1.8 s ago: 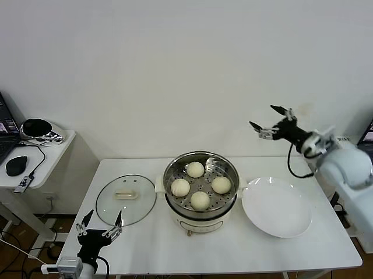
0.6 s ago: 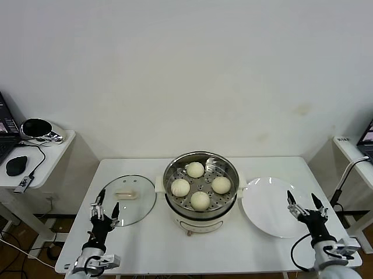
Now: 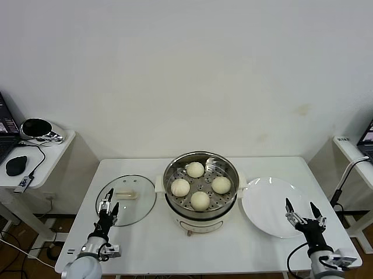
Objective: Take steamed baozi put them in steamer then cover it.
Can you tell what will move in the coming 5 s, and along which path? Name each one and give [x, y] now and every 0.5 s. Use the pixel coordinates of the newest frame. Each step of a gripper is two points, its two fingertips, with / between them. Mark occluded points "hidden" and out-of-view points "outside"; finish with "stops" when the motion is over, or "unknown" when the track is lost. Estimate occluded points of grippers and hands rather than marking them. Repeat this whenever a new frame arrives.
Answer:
glass lid with cream handle: [126, 200] [126, 200] [126, 200] [126, 200] [125, 199] [124, 199] [120, 200] [111, 201] [108, 192] [126, 180] [164, 171]
robot's left gripper: [113, 188]/[119, 201] [113, 182]/[118, 196] [115, 179]/[120, 193] [115, 175]/[122, 188] [114, 170]/[121, 183] [116, 175]/[120, 182] [115, 181]/[115, 182] [102, 182]/[102, 184] [84, 173]/[85, 174] [109, 157]/[110, 159] [154, 145]/[155, 147]
robot's right gripper: [307, 201]/[285, 196] [305, 205]/[282, 201] [305, 208]/[283, 203] [306, 211]/[284, 205] [306, 212]/[284, 207] [307, 214]/[285, 208] [308, 212]/[285, 207] [305, 205]/[283, 200] [301, 201]/[279, 197] [298, 203]/[275, 199] [299, 205]/[276, 201]

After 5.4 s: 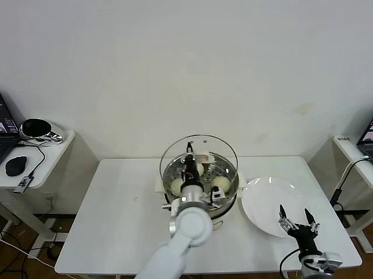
glass lid with cream handle: [199, 166] [205, 176] [204, 179] [202, 181] stops
robot's left gripper: [189, 140]/[189, 142] [200, 148]/[200, 150] [199, 153]/[199, 154] [197, 154]/[197, 155] [196, 156]/[196, 157] [195, 157]/[195, 158] [195, 154]/[198, 165] [196, 154]/[203, 173] [161, 153]/[178, 170] [120, 178]/[146, 187] [107, 212]/[134, 217]
robot's right gripper: [302, 207]/[279, 203] [303, 207]/[279, 202] [303, 207]/[279, 203] [302, 207]/[279, 203] [301, 207]/[278, 203] [301, 207]/[278, 202] [298, 206]/[275, 202] [298, 208]/[275, 204] [290, 210]/[267, 208] [285, 219]/[262, 219] [280, 225]/[256, 228]

